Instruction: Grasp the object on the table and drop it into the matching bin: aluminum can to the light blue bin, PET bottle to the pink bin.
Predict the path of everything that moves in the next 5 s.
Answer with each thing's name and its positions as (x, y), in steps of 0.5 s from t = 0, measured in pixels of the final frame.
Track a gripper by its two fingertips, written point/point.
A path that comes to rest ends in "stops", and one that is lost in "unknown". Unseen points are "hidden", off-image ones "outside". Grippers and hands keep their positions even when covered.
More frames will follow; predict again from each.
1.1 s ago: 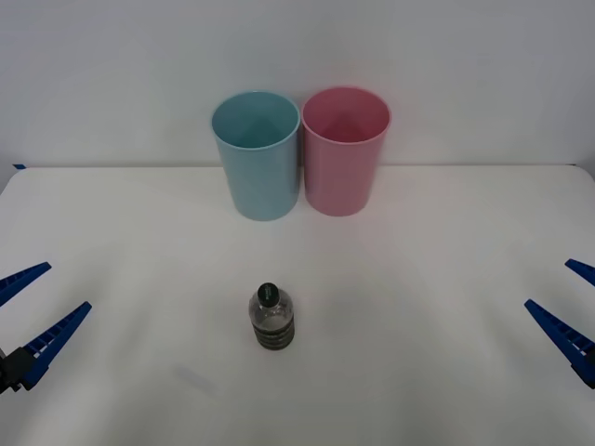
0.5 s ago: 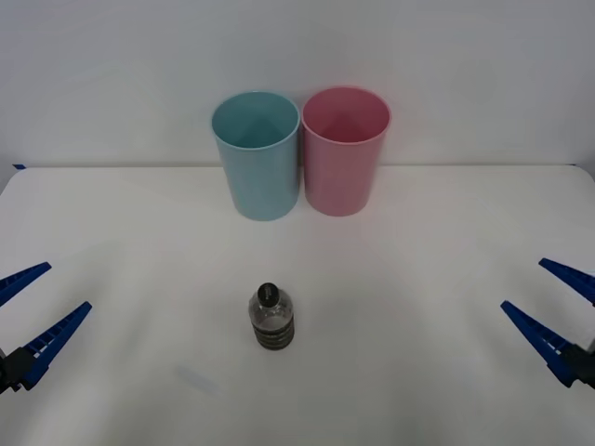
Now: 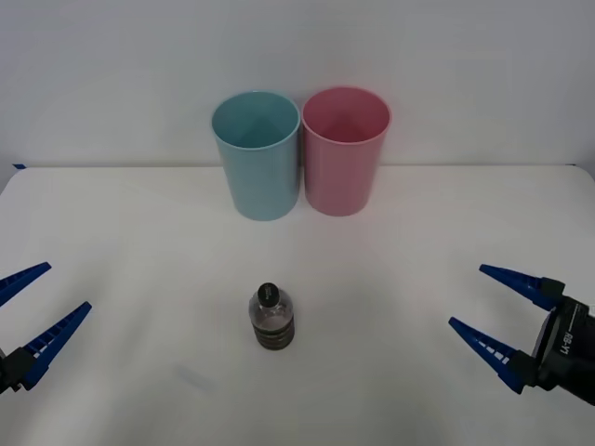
PET bottle with black cap: (271, 318) (271, 318) (271, 318) (271, 318) (271, 318) (271, 317) (271, 316) (273, 314) (280, 306) (293, 266) (312, 206)
robot's right gripper: (456, 320)/(483, 272) (410, 330)/(431, 277) (357, 338)/(377, 286) (320, 348)/(341, 294) (288, 352)/(311, 297) (261, 346)/(286, 292) (257, 340)/(280, 290) (264, 321)/(269, 309) (271, 312)/(276, 303) (281, 277)/(287, 268) (304, 198)/(312, 191)

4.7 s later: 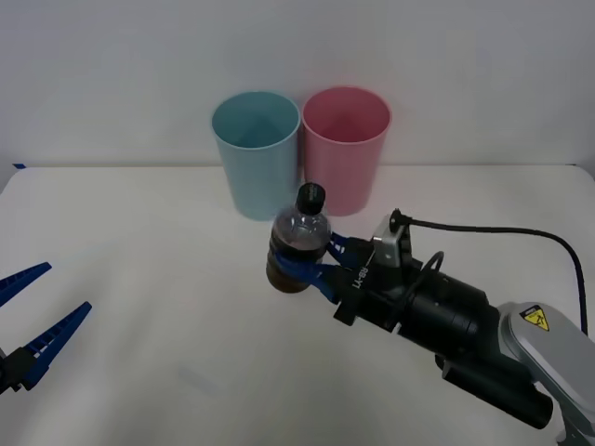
PET bottle with black cap: (298, 242) (324, 174) (349, 107) (366, 60) (363, 58) (360, 56) (354, 76) hidden hidden hidden hidden
robot's right gripper: (287, 244)/(293, 236) (322, 154)/(330, 149) (353, 84)/(361, 80) (355, 60)/(364, 56) (363, 57)/(371, 53) (349, 63)/(357, 59) (337, 67)/(365, 53) (317, 73)/(362, 48) (337, 123)/(379, 91) (373, 200)/(410, 154) (407, 270)/(439, 210)

